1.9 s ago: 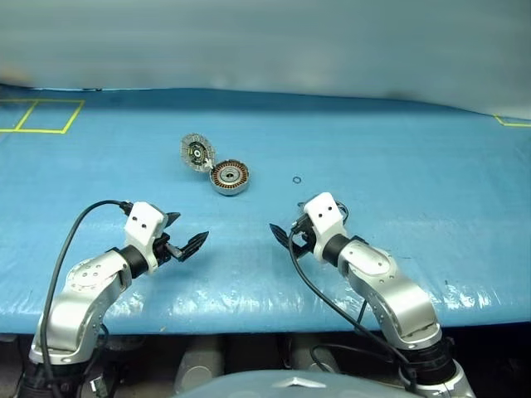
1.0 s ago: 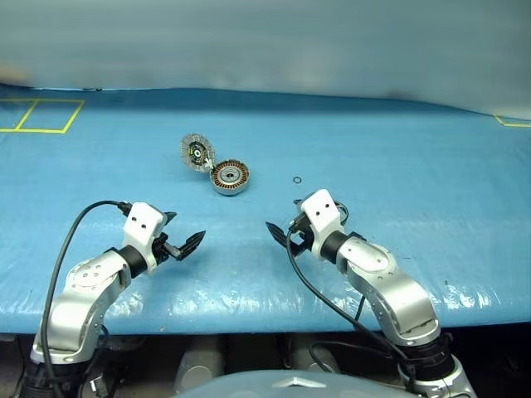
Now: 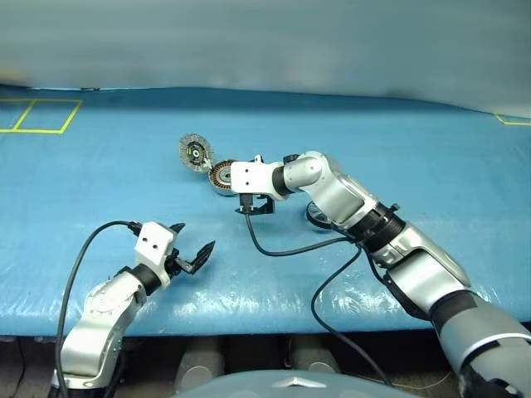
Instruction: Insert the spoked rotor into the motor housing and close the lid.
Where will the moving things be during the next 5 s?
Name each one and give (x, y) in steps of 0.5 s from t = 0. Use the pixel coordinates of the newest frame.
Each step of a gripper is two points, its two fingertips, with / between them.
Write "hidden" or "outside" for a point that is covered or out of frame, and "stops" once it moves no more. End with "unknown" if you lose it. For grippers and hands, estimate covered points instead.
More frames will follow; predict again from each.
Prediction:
left gripper: (185, 224)/(215, 240) (195, 238)/(226, 254) (199, 240)/(230, 255) (195, 236)/(226, 252) (183, 198)/(210, 221) (189, 167)/(206, 194) (207, 164)/(218, 190) (221, 166)/(229, 192) (225, 168)/(228, 200) (224, 168)/(219, 199) (229, 170)/(217, 201)
right gripper: (235, 211)/(241, 172) (228, 207)/(231, 172) (226, 208)/(229, 174) (218, 198)/(220, 164) (236, 216)/(251, 184) (244, 239)/(270, 210) (249, 242)/(279, 219) (253, 243)/(284, 224) (255, 241)/(287, 222) (259, 247)/(290, 228) (258, 250)/(290, 231)

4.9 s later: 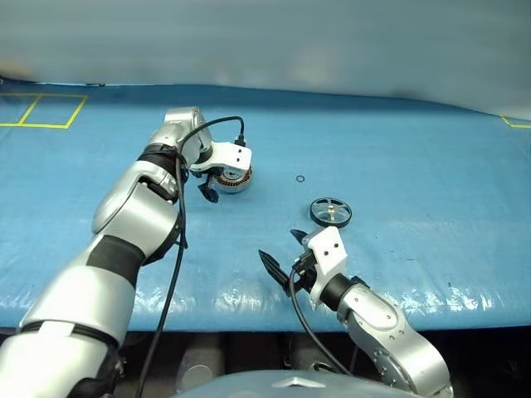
motor housing with copper coils: (233, 176) (235, 176) (234, 175) (233, 175) (234, 175) (234, 176) (233, 179) (234, 195) (245, 229) (251, 238) (256, 236)
round lid with circuit board: hidden hidden hidden hidden hidden hidden hidden (223, 160) (238, 188) (248, 194) (252, 192)
left gripper: (228, 171)/(217, 202) (233, 165)/(221, 195) (235, 165)/(224, 196) (236, 167)/(228, 199) (237, 167)/(230, 201) (237, 168)/(231, 199) (236, 169)/(230, 197) (242, 186)/(228, 213) (254, 219)/(232, 244) (260, 227)/(236, 252) (264, 224)/(232, 256)
right gripper: (258, 250)/(290, 230) (258, 253)/(290, 234) (260, 255)/(293, 237) (263, 256)/(296, 239) (265, 257)/(299, 240) (267, 255)/(300, 239) (269, 246)/(303, 232) (268, 236)/(301, 222) stops

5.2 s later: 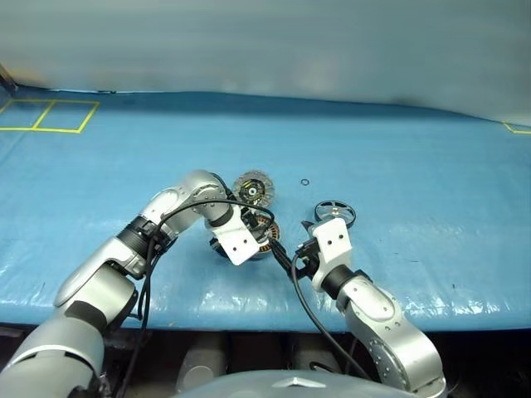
round lid with circuit board: (253, 191) (245, 192) (243, 192) (241, 192) stops
small black ring washer: (305, 182) (305, 180) hidden hidden hidden hidden hidden hidden hidden (258, 228) (256, 232)
left gripper: (265, 223)/(229, 258) (268, 221)/(228, 257) (257, 217)/(239, 255) (245, 221)/(265, 259) (234, 235)/(265, 264) (233, 238)/(263, 263) (233, 239)/(262, 263) (232, 241)/(261, 263) stops
right gripper: (269, 237)/(301, 221) (274, 239)/(306, 221) (284, 218)/(316, 202) (283, 190)/(315, 176) (290, 184)/(319, 178) (291, 184)/(314, 179) (295, 183)/(307, 180) (295, 179)/(301, 177) (279, 197)/(284, 194) (258, 231)/(262, 227) (256, 235)/(260, 231)

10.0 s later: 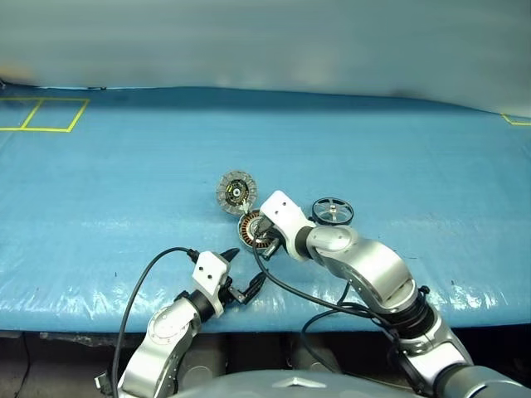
right gripper: (257, 234)/(261, 231) (257, 231)/(261, 227) (257, 231)/(261, 227) (256, 231)/(261, 228) (253, 230)/(257, 226) (255, 230)/(259, 226) (258, 231)/(262, 227) (259, 229)/(263, 226) (261, 229)/(265, 226) (264, 229)/(269, 225) (286, 219)/(291, 215)

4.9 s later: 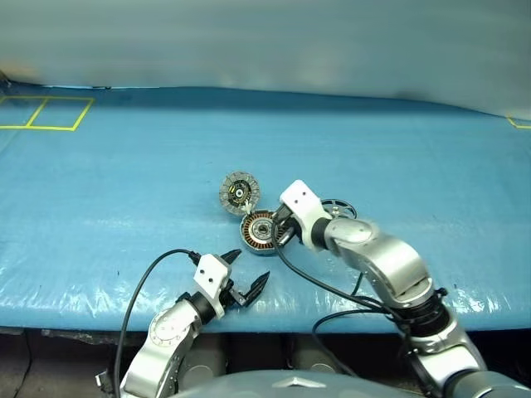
spoked rotor with black rim: (335, 214) (335, 214) (335, 214) (335, 214) (339, 216) (338, 216) (298, 209) (274, 219) (268, 226) (265, 229) (263, 219)
left gripper: (242, 250)/(270, 271) (242, 247)/(270, 272) (242, 247)/(270, 272) (242, 247)/(270, 272) (242, 248)/(270, 272) (241, 247)/(270, 270) (240, 244)/(269, 267) (235, 244)/(264, 266) (234, 244)/(263, 266) stops
right gripper: (273, 224)/(277, 221) (328, 207)/(334, 201) (337, 220)/(346, 210) (334, 222)/(345, 208) (330, 223)/(338, 212) (332, 221)/(337, 214) (296, 214)/(299, 206) (273, 224)/(275, 216) (267, 230)/(269, 223) (268, 236)/(273, 217) (263, 238)/(275, 207)

